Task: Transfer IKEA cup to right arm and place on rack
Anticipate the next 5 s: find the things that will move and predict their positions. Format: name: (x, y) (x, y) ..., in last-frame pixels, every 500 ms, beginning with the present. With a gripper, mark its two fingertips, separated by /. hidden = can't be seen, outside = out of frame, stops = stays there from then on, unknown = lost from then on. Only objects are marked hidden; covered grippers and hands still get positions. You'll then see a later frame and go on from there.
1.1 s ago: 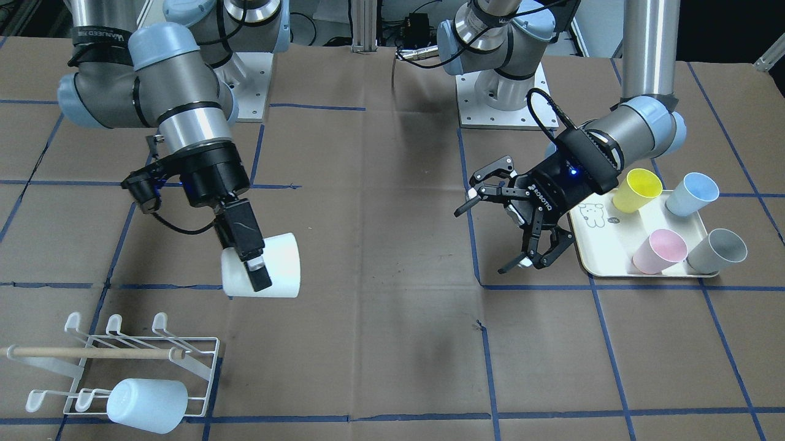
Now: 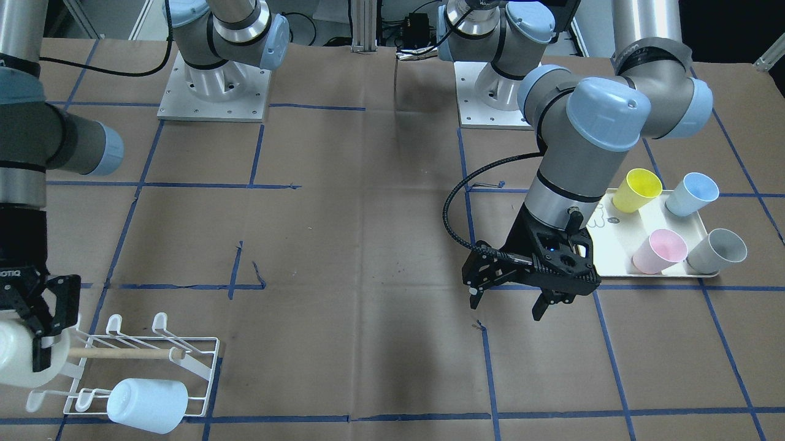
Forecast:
white cup: (24, 353) (15, 373) (6, 394) (4, 407) (14, 410) (29, 410) (45, 410) (54, 409) stops
robot's left gripper: (534, 319)/(477, 308) (546, 232)/(489, 227) (546, 189)/(490, 184) (545, 180)/(488, 174) (546, 179)/(489, 173) (549, 180)/(491, 175) (550, 181)/(492, 176) stops
robot's right gripper: (40, 368)/outside outside outside (2, 430)/outside (27, 432)/outside (45, 425)/outside (47, 419)/outside (48, 411)/outside (45, 377)/outside (105, 302)/(37, 312) (180, 202)/(121, 204)

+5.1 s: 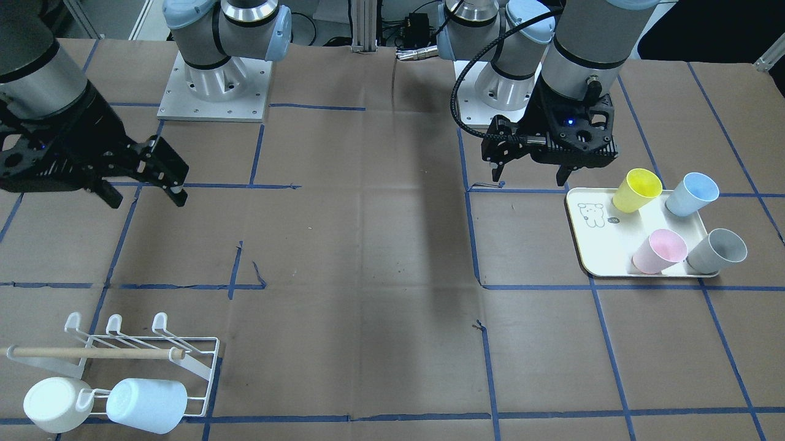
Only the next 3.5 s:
robot's right gripper: (186, 183)/(127, 185) (198, 120)/(138, 119) (232, 138)/(172, 136) stops

